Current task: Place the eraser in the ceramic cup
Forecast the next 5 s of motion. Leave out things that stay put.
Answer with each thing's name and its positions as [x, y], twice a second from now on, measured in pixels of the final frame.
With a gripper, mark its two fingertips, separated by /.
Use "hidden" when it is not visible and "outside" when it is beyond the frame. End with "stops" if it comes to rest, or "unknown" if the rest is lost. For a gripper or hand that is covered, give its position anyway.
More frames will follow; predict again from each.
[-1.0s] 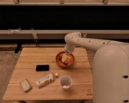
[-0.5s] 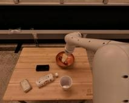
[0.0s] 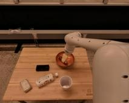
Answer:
robot's right gripper: [63, 61]/[69, 53] [63, 61]/[69, 53] [63, 61]/[69, 53] [63, 61]/[69, 53] [57, 63]/[63, 53] [46, 68]/[50, 56] [40, 70]/[42, 58] [39, 71]/[41, 59] [39, 72]/[41, 61] [38, 73]/[40, 62] [38, 73]/[39, 64]

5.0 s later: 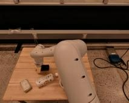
black eraser: [43, 68] [43, 68] [43, 66] [47, 64] [53, 67] [57, 71] [60, 73] [61, 75] [62, 77] [62, 78] [63, 79]
robot's right gripper: [38, 73]/[39, 64] [39, 70]/[39, 67] [39, 66]/[39, 66] [43, 64]/[43, 63] [50, 66]/[50, 66] [54, 70]/[54, 69] [57, 72]/[57, 71] [58, 72]/[58, 71] [59, 74]/[59, 73] [57, 80]/[60, 72] [57, 83]/[63, 69]

